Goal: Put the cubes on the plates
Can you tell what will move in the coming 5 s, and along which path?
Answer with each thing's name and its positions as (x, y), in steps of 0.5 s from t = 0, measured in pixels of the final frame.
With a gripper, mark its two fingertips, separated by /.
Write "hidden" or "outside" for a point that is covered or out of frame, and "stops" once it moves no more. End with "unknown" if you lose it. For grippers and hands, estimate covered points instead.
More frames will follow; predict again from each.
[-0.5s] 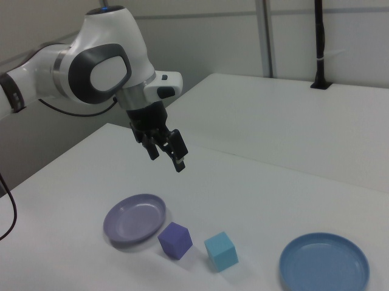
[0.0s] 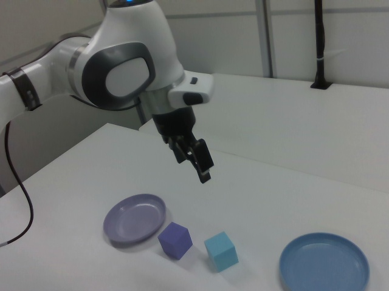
light blue cube: (221, 252) (221, 252) (221, 252) (223, 250) (230, 245) (254, 245) (301, 253) (338, 260) (340, 263) (343, 267) (343, 269)
gripper: (206, 180)/(184, 162) (208, 215)/(190, 192) (210, 250)/(196, 225) (227, 261)/(216, 241) (229, 269)/(219, 250) (255, 241)/(247, 226) (322, 270)/(313, 250) (335, 270)/(322, 244) (291, 251)/(272, 227) (197, 223)/(173, 211) (182, 230)/(158, 222)

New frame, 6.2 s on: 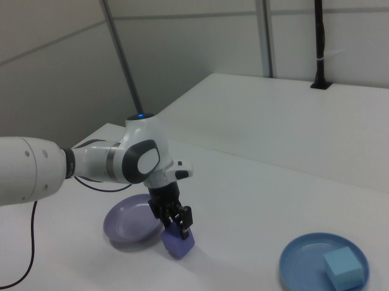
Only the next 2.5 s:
purple cube: (177, 240) (149, 218) (133, 206) stops
gripper: (185, 238)/(171, 232) (152, 205)/(139, 201) (136, 200)/(123, 195) (124, 184)/(109, 180) (122, 164)/(107, 158) (170, 171)/(150, 158)

